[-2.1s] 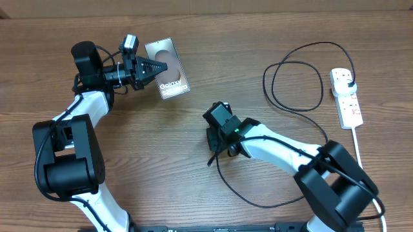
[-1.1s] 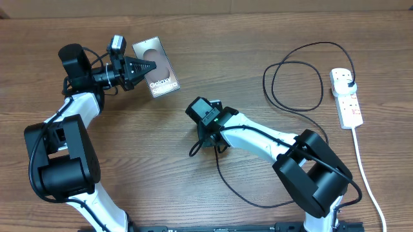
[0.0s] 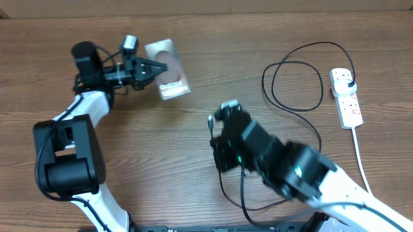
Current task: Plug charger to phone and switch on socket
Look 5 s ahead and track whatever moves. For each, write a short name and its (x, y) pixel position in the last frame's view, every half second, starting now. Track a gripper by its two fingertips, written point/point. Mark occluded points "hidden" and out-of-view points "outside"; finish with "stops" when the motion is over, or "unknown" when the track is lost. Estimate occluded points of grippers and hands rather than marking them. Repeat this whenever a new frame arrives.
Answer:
Galaxy smartphone: (168, 69) (187, 75) (206, 81) stops
robot's left gripper: (169, 68)/(169, 68) (205, 79)/(205, 79) stops
robot's right gripper: (214, 144)/(214, 144) (209, 155)/(209, 155) (213, 140)/(213, 140) (208, 143)/(208, 143) (208, 139)/(208, 139) (211, 135)/(211, 135) (210, 135)/(210, 135) (209, 134)/(209, 134) (207, 134)/(207, 134) (212, 132)/(212, 132) (210, 122)/(214, 121)

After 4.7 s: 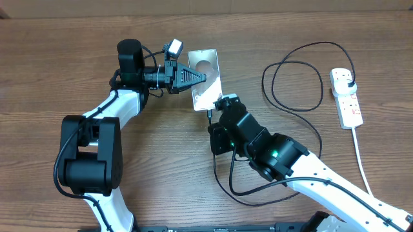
Galaxy smartphone: (206, 80) (206, 81) (206, 82) (204, 79) (203, 72) (214, 81) (238, 92) (235, 107) (226, 110) (225, 113) (224, 113)
robot's left gripper: (206, 78)/(206, 78) (206, 80)/(206, 80) (206, 80)/(206, 80) (206, 80)/(206, 80) (203, 72)/(203, 72) (208, 74)/(208, 74) (249, 89)/(249, 89) (234, 104)/(234, 104) (226, 108)/(226, 108) (222, 112)/(225, 111) (219, 113)/(226, 110)
robot's right gripper: (212, 128)/(212, 128) (209, 124)/(214, 123) (203, 129)/(210, 127) (207, 123)/(208, 123) (207, 112)/(207, 112) (205, 119)/(214, 115) (249, 137)/(284, 121) (283, 150)/(318, 141) (285, 147)/(317, 145) stops

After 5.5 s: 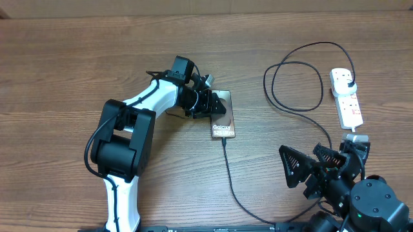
robot's left gripper: (214, 114)/(224, 111) (211, 112)/(222, 110) (202, 105)/(222, 102) (148, 72)/(181, 70) (92, 113)/(136, 110) (91, 140)/(133, 133) (91, 144)/(133, 137) (78, 154)/(120, 144) (69, 171)/(113, 161) (74, 197)/(117, 187) (74, 198)/(116, 188)
robot's right gripper: (283, 149)/(315, 147) (282, 147)/(314, 145) (284, 144)/(316, 143) (292, 132)/(312, 139) (340, 122)/(340, 122) (366, 104)/(366, 104) (362, 95)/(362, 95) (358, 97)/(358, 97) (349, 99)/(349, 99) stops

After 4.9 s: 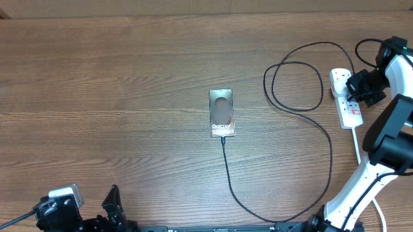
robot's left gripper: (74, 198)/(116, 188) (69, 205)/(112, 194) (61, 227)/(105, 214) (60, 231)/(103, 215) stops
robot's right gripper: (349, 99)/(349, 99) (349, 99)/(349, 99) (349, 99)/(349, 99) (349, 99)/(349, 99) (347, 102)/(347, 102) (353, 102)/(353, 102) (356, 96)/(356, 96) (354, 96)/(354, 96) (348, 99)/(348, 99) (356, 93)/(356, 93) (357, 91)/(357, 91)

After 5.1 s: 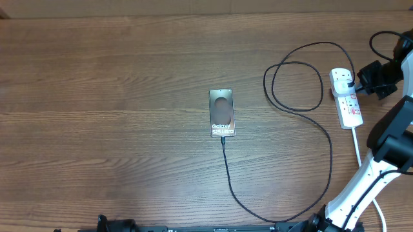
robot's left gripper: (60, 231)/(103, 216) (60, 231)/(103, 216) (60, 231)/(103, 216) (60, 231)/(103, 216) (60, 231)/(103, 216) outside/(101, 215) (49, 225)/(92, 205) (82, 140)/(118, 133) (101, 140)/(131, 133) (101, 141)/(131, 133) (105, 140)/(135, 133)
robot's right gripper: (357, 90)/(357, 90) (358, 89)/(358, 89) (362, 99)/(362, 99) (355, 97)/(355, 97) (350, 100)/(350, 100) (394, 74)/(394, 74) outside outside outside outside outside

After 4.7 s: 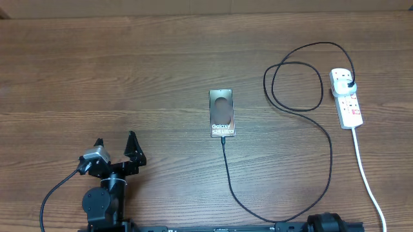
robot's left gripper: (102, 140)/(132, 133) (108, 139)/(138, 133) (120, 136)/(153, 137) stops
robot's right gripper: outside outside outside outside (407, 172)/outside (361, 153)/(407, 157) (357, 158)/(403, 163) (339, 141)/(384, 148) (312, 123)/(351, 127) (309, 124)/(347, 122) (297, 128)/(333, 121)

